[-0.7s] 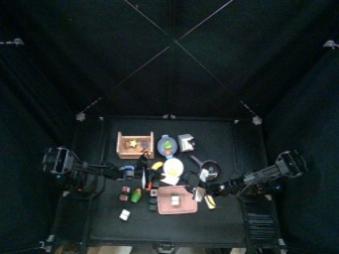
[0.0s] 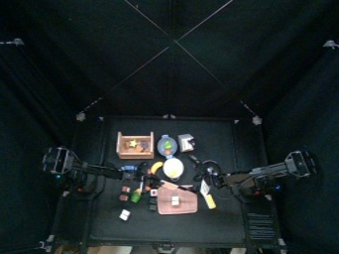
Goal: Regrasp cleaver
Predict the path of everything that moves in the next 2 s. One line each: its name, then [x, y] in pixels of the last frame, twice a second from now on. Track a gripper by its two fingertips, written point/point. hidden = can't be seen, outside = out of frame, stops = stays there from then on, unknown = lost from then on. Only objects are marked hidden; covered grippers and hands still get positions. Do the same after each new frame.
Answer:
robot's left gripper: [162, 181]/[161, 186] [163, 183]/[162, 188] [162, 184]/[162, 189] [163, 183]/[162, 188] [162, 188]/[162, 193]
robot's right gripper: [188, 188]/[190, 178] [186, 193]/[187, 181] [184, 194]/[185, 183] [184, 190]/[185, 186] [185, 190]/[185, 186]

